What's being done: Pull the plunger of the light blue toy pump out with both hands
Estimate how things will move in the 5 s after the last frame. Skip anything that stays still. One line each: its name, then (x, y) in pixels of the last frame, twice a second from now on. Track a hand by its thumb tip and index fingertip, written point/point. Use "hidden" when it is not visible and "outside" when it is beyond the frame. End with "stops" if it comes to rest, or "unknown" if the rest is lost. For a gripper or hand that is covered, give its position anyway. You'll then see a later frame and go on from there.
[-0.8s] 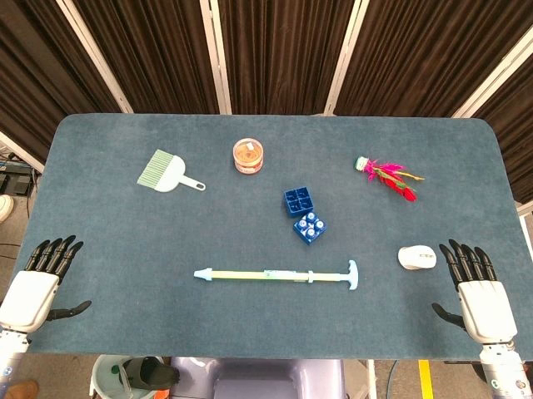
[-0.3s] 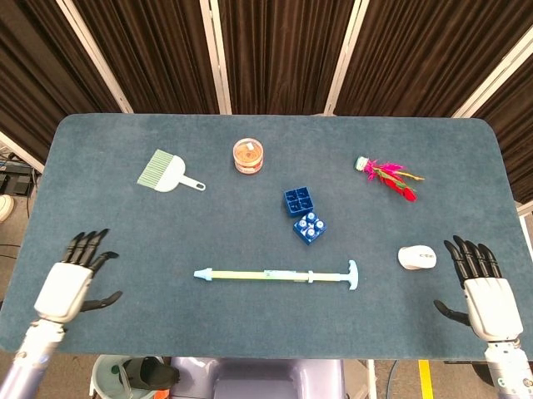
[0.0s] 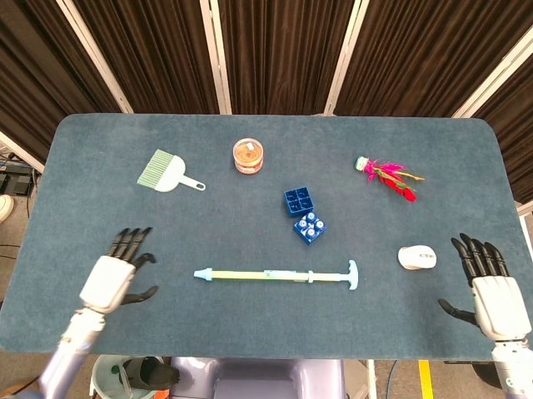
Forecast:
left robot hand: (157, 287)/(155, 261) (204, 283)/(202, 262) (222, 283)/(223, 263) (226, 283)/(225, 267) (226, 283)/(225, 269) (227, 283)/(225, 270) (226, 285)/(224, 271) (224, 286)/(222, 272) (225, 286)/(223, 273) (228, 288)/(226, 276) (230, 289)/(228, 277)
right robot hand: (439, 299)/(451, 238) (453, 297)/(472, 235) (458, 297)/(480, 234) (456, 297)/(475, 235) (443, 300)/(452, 249) (408, 301)/(410, 267) (373, 297)/(373, 271) (350, 290)/(349, 268) (331, 284)/(331, 264) (324, 280)/(323, 262) (326, 276)/(325, 263)

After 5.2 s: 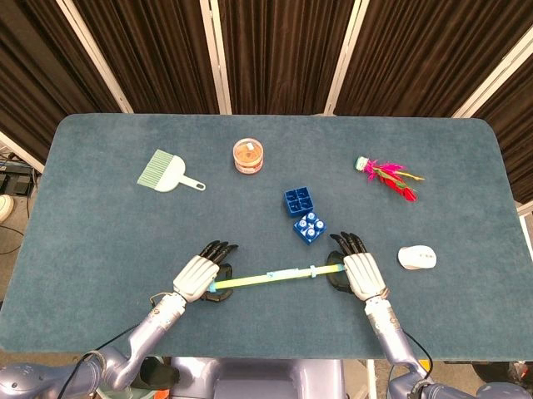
light blue toy pump with yellow plunger: (279, 275) (280, 276) (285, 270) (290, 264) (292, 261) (295, 258) (299, 254) (303, 252) (303, 251) (301, 259) (300, 279)
left robot hand: (232, 289)/(229, 278) (232, 289)/(230, 278) (228, 284)/(228, 273) (223, 281)/(223, 272) (216, 282)/(217, 273) (206, 284)/(207, 273) (197, 287)/(197, 276) (186, 292)/(187, 279) (185, 288)/(185, 276) (183, 284)/(183, 273) (180, 292)/(175, 248)
right robot hand: (327, 275)/(328, 263) (329, 277)/(329, 266) (336, 269)/(336, 258) (347, 261)/(347, 250) (358, 254)/(359, 242) (374, 245)/(375, 234) (393, 236)/(395, 225) (412, 229)/(414, 218) (416, 230)/(417, 219) (416, 246)/(416, 234) (400, 288)/(399, 258)

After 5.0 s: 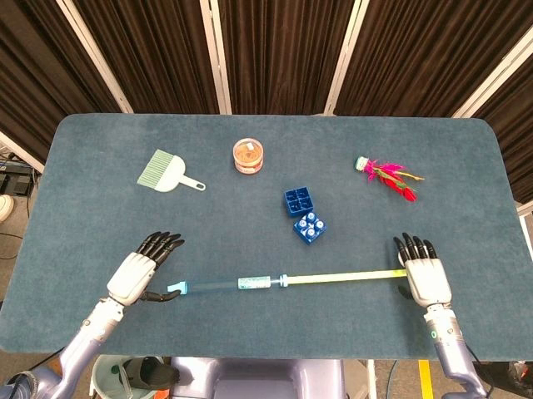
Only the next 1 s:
left robot hand: (180, 292)/(175, 248) (156, 280)/(154, 223) (92, 283)/(85, 222)
right robot hand: (400, 288)/(399, 258) (408, 283)/(406, 225) (453, 293)/(471, 233)

